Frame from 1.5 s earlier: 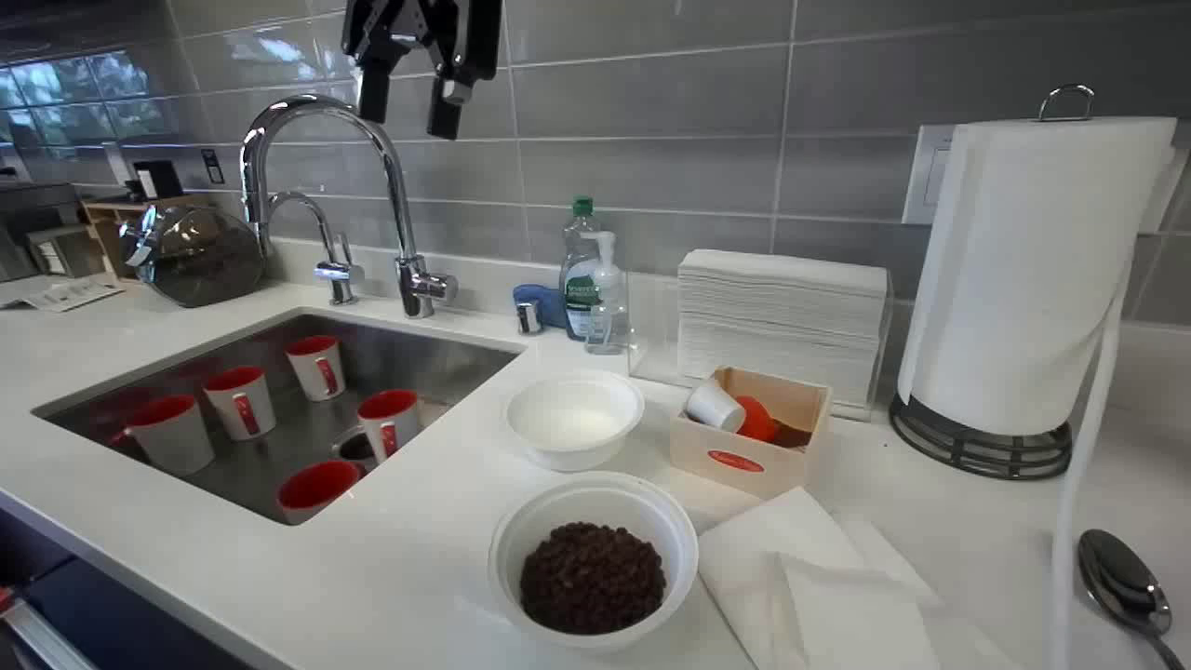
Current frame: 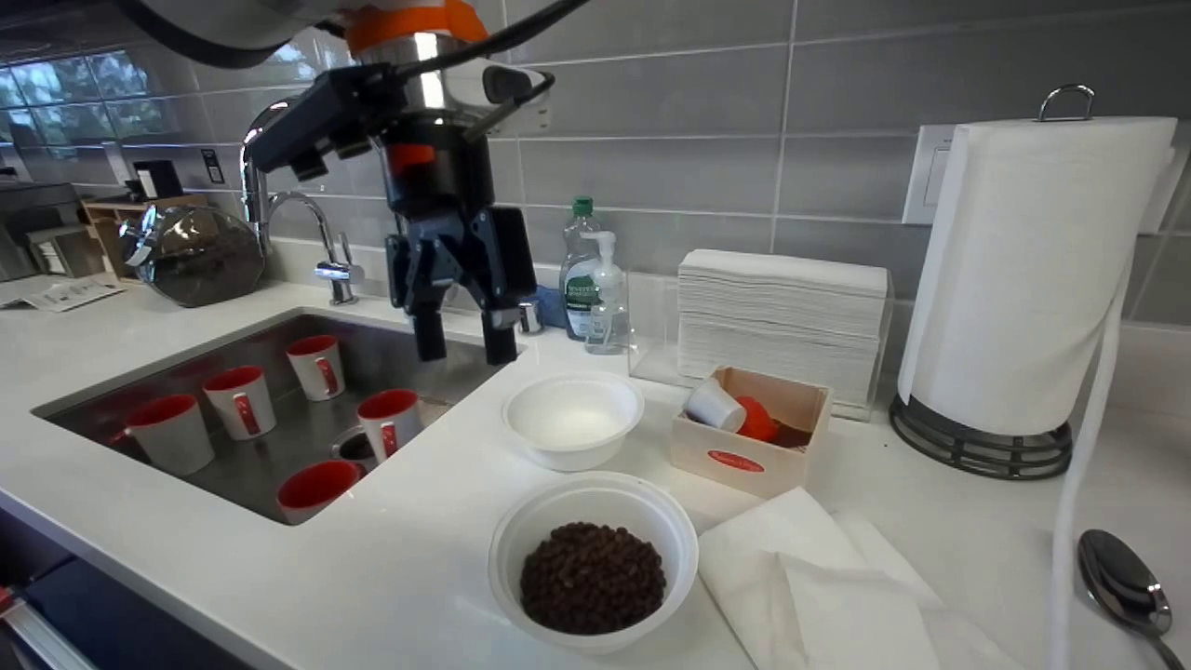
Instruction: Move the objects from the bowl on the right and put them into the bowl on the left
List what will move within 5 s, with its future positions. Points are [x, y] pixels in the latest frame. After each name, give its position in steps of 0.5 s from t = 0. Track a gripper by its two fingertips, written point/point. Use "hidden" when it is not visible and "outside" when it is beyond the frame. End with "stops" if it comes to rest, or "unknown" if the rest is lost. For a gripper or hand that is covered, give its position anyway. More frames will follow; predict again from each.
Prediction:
large white plastic bowl: [594, 562] [594, 562] [594, 562] [594, 562] [594, 565] [602, 567] [611, 558] [610, 534] [585, 474] [528, 428] [476, 414]
pile of dark brown beans: [592, 579] [592, 579] [592, 579] [592, 579] [592, 580] [600, 584] [608, 573] [608, 550] [584, 488] [527, 441] [475, 427]
gripper: [500, 362]/[435, 358] [547, 394]/[480, 393] [554, 452]/[487, 446] [565, 501]/[497, 494] [588, 539]/[521, 533] [569, 557]/[547, 554] [562, 538]/[562, 538] [556, 531]/[556, 531] [540, 474]/[540, 474] [475, 426]/[475, 426] [411, 420]/[411, 420]

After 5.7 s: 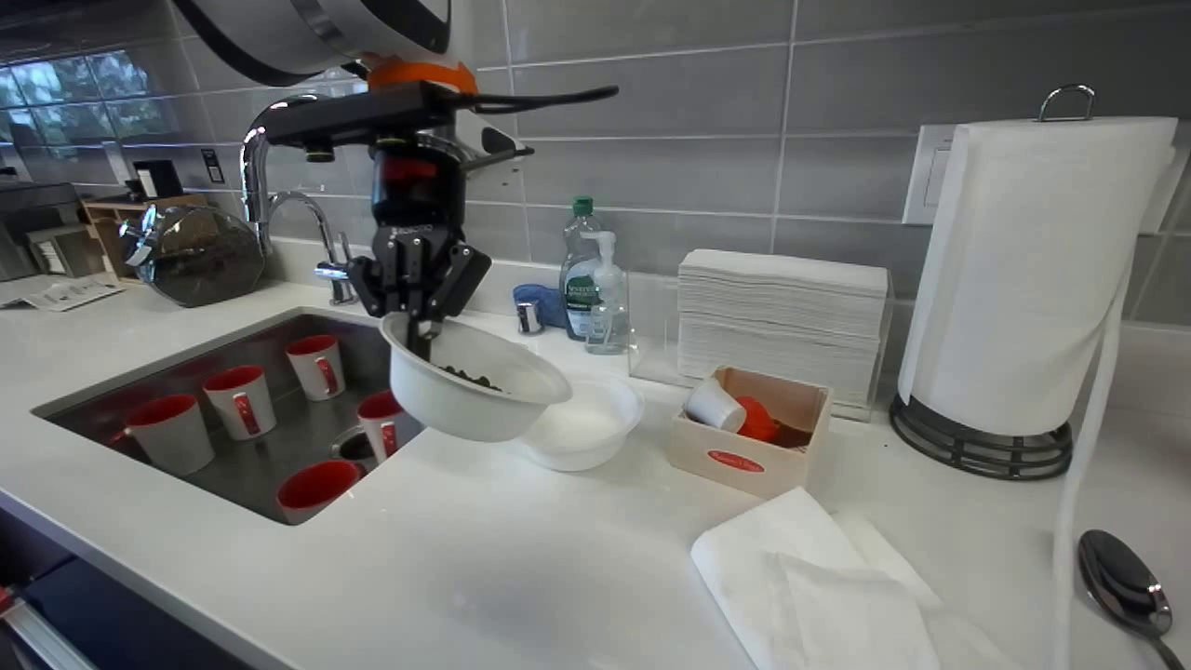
large white plastic bowl: [474, 378] [470, 365] [466, 352] [474, 338] [485, 324] [492, 321] [497, 325] [500, 333] [502, 337] [499, 332] [496, 326]
pile of dark brown beans: [469, 393] [468, 382] [467, 372] [478, 361] [490, 351] [503, 356] [519, 371] [536, 391] [551, 409] [557, 416] [563, 423]
gripper: [410, 369]/[410, 369] [397, 355]/[397, 355] [407, 327]/[407, 327] [424, 316]/[424, 316] [433, 302]/[433, 302] [444, 301]/[444, 301] [450, 303]/[450, 303] [454, 314]/[454, 314] [454, 314]/[454, 314] [449, 305]/[449, 305] [447, 299]/[447, 299]

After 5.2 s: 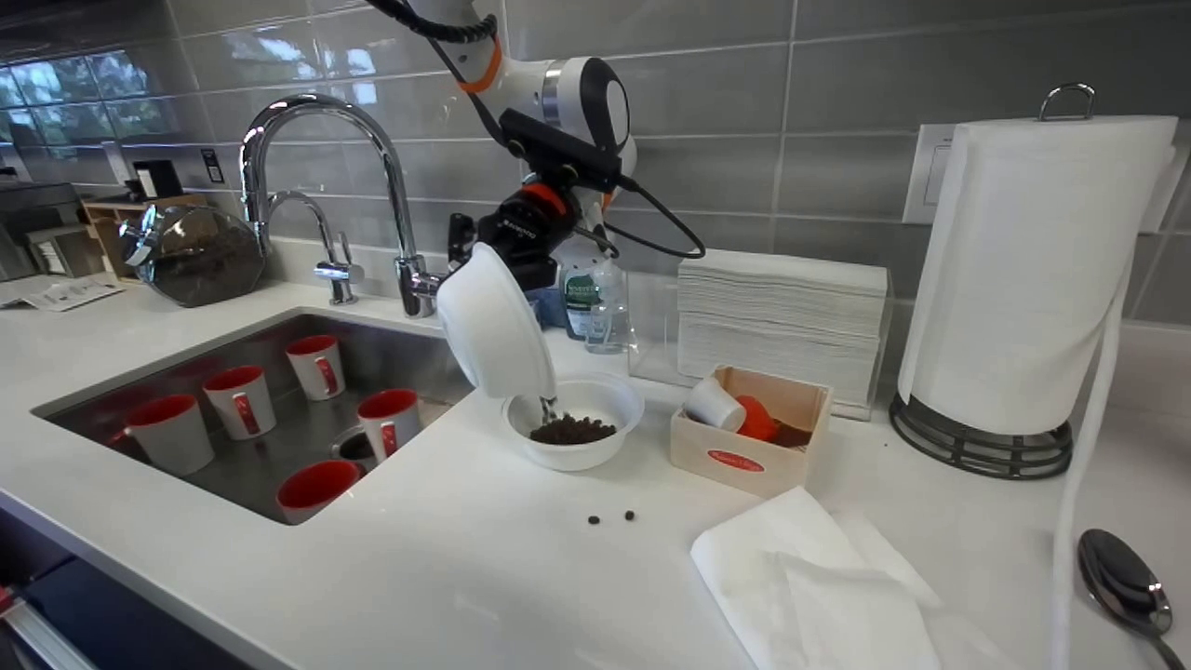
large white plastic bowl: [495, 324] [499, 322] [492, 322] [498, 316] [506, 309] [502, 301] [500, 275] [503, 234] [515, 267] [521, 358] [512, 440]
gripper: [447, 298]/[447, 298] [449, 295]/[449, 295] [447, 292]/[447, 292] [451, 258]/[451, 258] [464, 270]/[464, 270] [460, 268]/[460, 268] [445, 247]/[445, 247] [439, 207]/[439, 207] [460, 243]/[460, 243] [461, 349]/[461, 349] [453, 425]/[453, 425]

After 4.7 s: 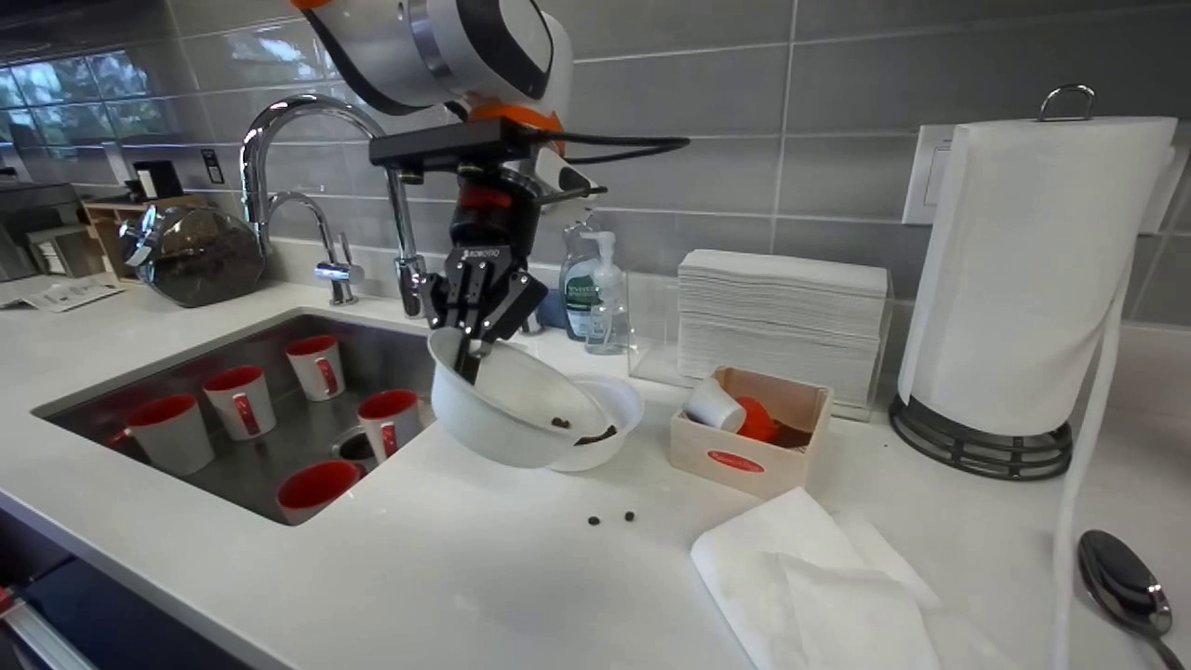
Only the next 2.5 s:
large white plastic bowl: [519, 398] [505, 477] [536, 472] [553, 485] [551, 518] [551, 523]
gripper: [456, 385]/[456, 385] [455, 460]/[455, 460] [497, 456]/[497, 456] [520, 472]/[509, 471] [538, 480]/[493, 473] [549, 452]/[495, 446]

